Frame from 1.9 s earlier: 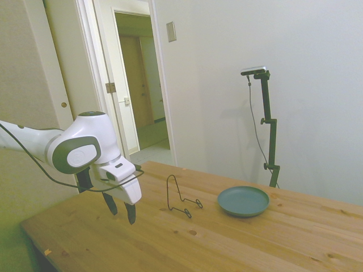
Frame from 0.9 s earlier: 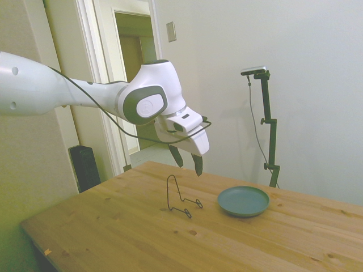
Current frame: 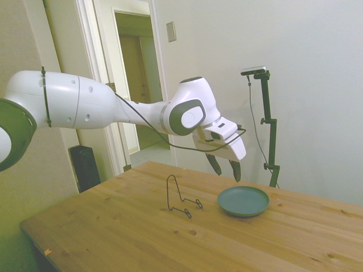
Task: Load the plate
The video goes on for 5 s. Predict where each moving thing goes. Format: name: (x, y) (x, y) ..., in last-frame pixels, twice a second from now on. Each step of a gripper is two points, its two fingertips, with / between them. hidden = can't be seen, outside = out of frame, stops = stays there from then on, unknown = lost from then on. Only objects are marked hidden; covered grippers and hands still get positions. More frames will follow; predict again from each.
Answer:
gripper: (237, 178)/(220, 172) (237, 190)/(221, 185) (235, 195)/(220, 190) (229, 198)/(214, 194) (229, 194)/(214, 191) (220, 192)/(206, 190) (226, 192)/(213, 190) (228, 194)/(216, 193) (229, 195)/(218, 193) (230, 195)/(221, 194) (228, 196)/(223, 195)

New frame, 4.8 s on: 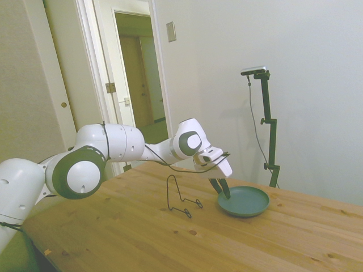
teal plate: (243, 201) (244, 204) (242, 203) (232, 198) (223, 193) (214, 188) (204, 183) (190, 177) (183, 174) (180, 173) (178, 174)
gripper: (228, 195)/(222, 195) (227, 195)/(226, 195) (225, 192)/(225, 192) (214, 183)/(214, 183) (201, 179)/(201, 179) (191, 172)/(191, 172) (183, 167)/(183, 167) (170, 162)/(170, 162) (166, 159)/(166, 159) (159, 159)/(159, 159) (157, 159)/(157, 159)

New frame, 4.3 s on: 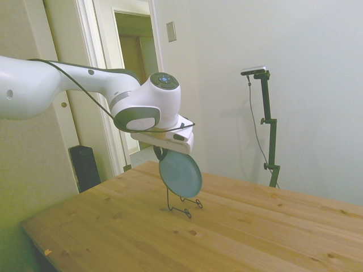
teal plate: (180, 173) (178, 174) (177, 175) (175, 176) (175, 176) (175, 176) (174, 177) (174, 179) (175, 183) (176, 185) (176, 187)
gripper: (162, 159)/(162, 159) (157, 159)/(157, 159) (157, 159)/(157, 159) (157, 163)/(157, 163) (157, 163)/(157, 163) (156, 167)/(156, 167) (154, 166)/(154, 166) (154, 166)/(154, 166) (156, 170)/(156, 170) (158, 171)/(158, 171) (156, 173)/(156, 173)

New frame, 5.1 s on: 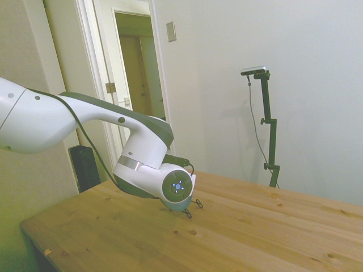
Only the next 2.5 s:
gripper: (156, 174)/(156, 174) (158, 175)/(158, 175) (159, 175)/(159, 175) (160, 175)/(159, 175) (163, 171)/(152, 168) (160, 155)/(139, 152)

